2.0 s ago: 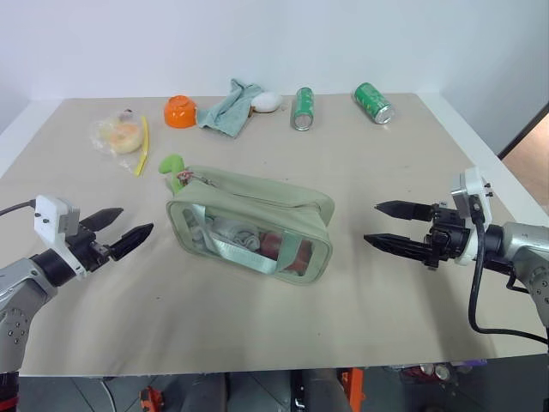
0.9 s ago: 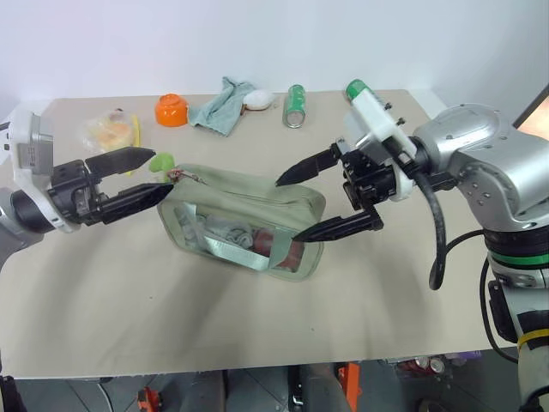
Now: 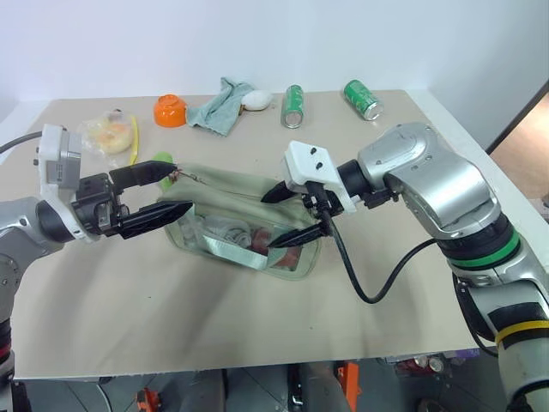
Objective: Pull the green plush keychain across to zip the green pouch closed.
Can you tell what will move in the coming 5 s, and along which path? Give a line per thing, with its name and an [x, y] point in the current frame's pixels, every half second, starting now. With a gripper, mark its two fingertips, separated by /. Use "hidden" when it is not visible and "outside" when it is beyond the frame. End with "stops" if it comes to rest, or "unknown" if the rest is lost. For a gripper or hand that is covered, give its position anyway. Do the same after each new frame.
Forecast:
green pouch with clear window: [241, 221] [244, 221] [263, 208] [267, 210] [268, 210] [267, 211] [267, 212] [267, 212] [267, 212] [267, 212] [261, 208]
green plush keychain: [165, 170] [167, 179] [178, 191] [180, 196] [181, 196] [180, 196] [180, 196] [180, 197] [178, 197] [180, 197] [196, 140]
left gripper: [178, 167]/[193, 203] [176, 168]/[192, 203] [175, 167]/[193, 197] [169, 160]/[187, 190] [156, 160]/[174, 185] [152, 171]/[169, 192] [148, 185]/[166, 205] [144, 192]/[161, 206] [166, 192]/[181, 201] [180, 199]/[184, 202] [178, 130]/[182, 134]
right gripper: [261, 201]/[268, 246] [280, 202]/[270, 222] [302, 178]/[294, 195] [283, 176]/[287, 204] [325, 149]/[329, 182] [340, 173]/[338, 198] [337, 181]/[331, 196] [336, 183]/[328, 195] stops

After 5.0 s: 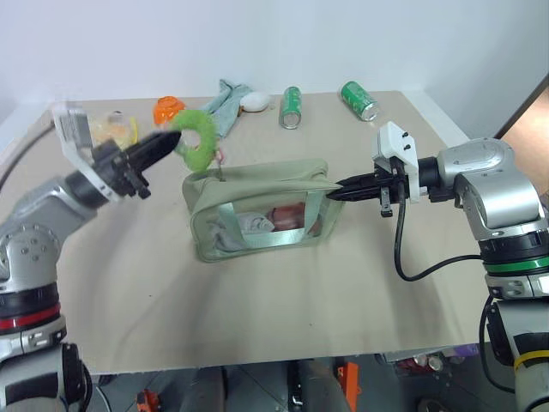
green plush keychain: [196, 140] [253, 168] [246, 164] stops
left gripper: [178, 130]/[182, 134] [243, 153]/[245, 155] [216, 124]/[229, 142] [204, 152]/[213, 165] [205, 188]/[210, 195] [207, 216]/[208, 219] stops
right gripper: [334, 184]/[326, 196] [333, 183]/[325, 195] [333, 183]/[324, 195] [332, 184]/[323, 196] [332, 185]/[323, 197] [333, 185]/[324, 197] [345, 142]/[339, 172] [287, 130]/[286, 173] [263, 125]/[269, 170] [247, 141]/[258, 183] [245, 156]/[253, 184]

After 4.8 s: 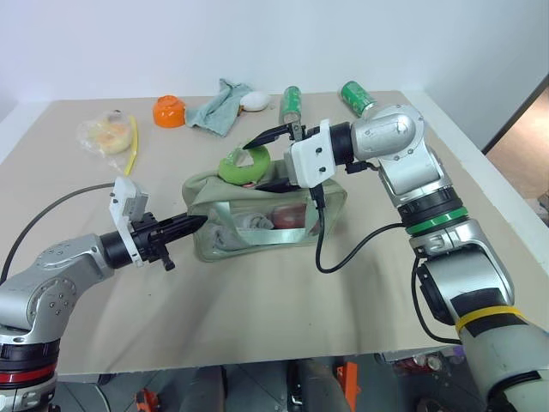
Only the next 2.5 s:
green plush keychain: [244, 164] [243, 162] [265, 133] [326, 116] [358, 167] hidden
right gripper: [242, 148]/[254, 188] [249, 167]/[251, 177] [271, 139]/[272, 150] [330, 122]/[330, 132] [354, 171]/[353, 179] [340, 206]/[339, 213]

